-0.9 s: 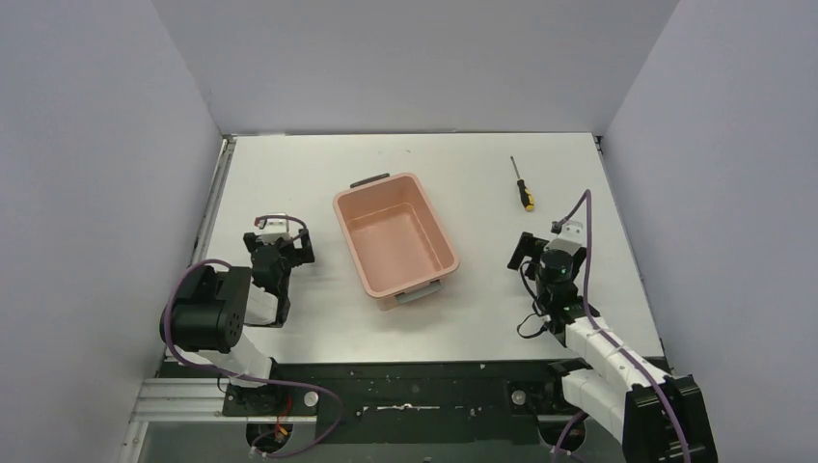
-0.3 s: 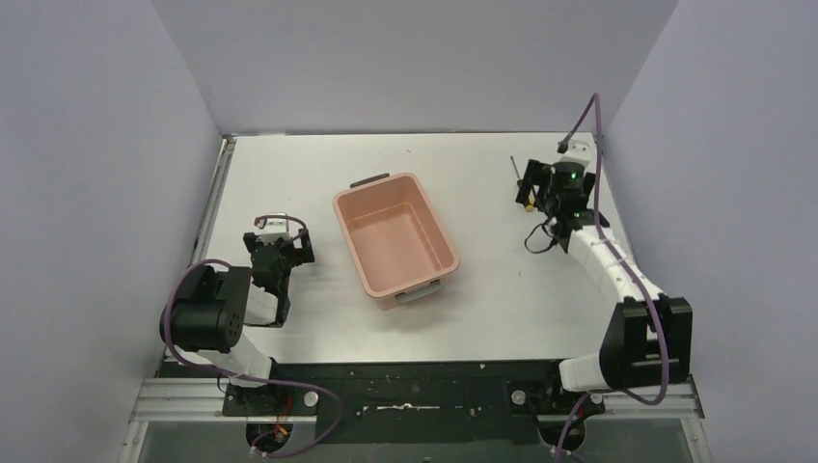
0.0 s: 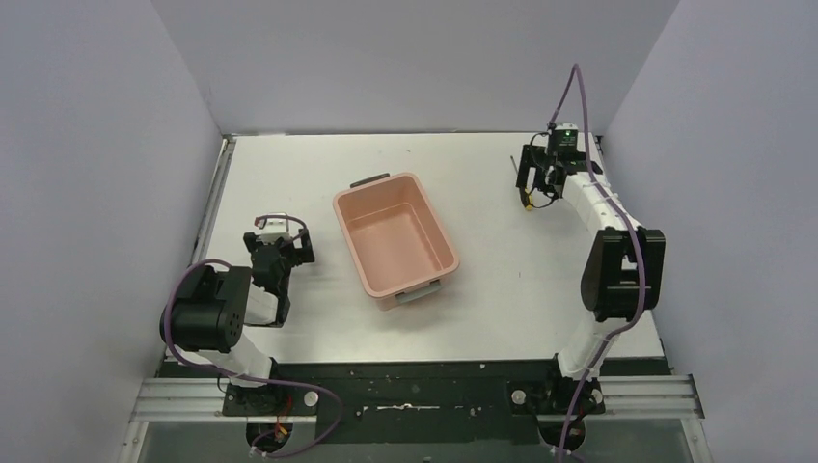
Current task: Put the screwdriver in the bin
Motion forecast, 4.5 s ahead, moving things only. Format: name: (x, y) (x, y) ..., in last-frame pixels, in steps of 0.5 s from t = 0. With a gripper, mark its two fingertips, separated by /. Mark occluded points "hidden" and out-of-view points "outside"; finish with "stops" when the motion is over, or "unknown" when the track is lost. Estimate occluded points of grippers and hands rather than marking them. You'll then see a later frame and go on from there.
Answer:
black and yellow screwdriver: (523, 185) (523, 185) (523, 183) (512, 169) (432, 190) (410, 227) (413, 244) (405, 245) (397, 243) (396, 244)
right gripper: (520, 187)/(562, 193) (513, 195)/(554, 197) (521, 198)/(533, 197) (509, 185)/(520, 185) (433, 210)/(443, 209) (408, 245)/(418, 243) (403, 258)/(417, 260) (421, 244)/(447, 250) (494, 202)/(549, 210) (559, 202)/(611, 214)

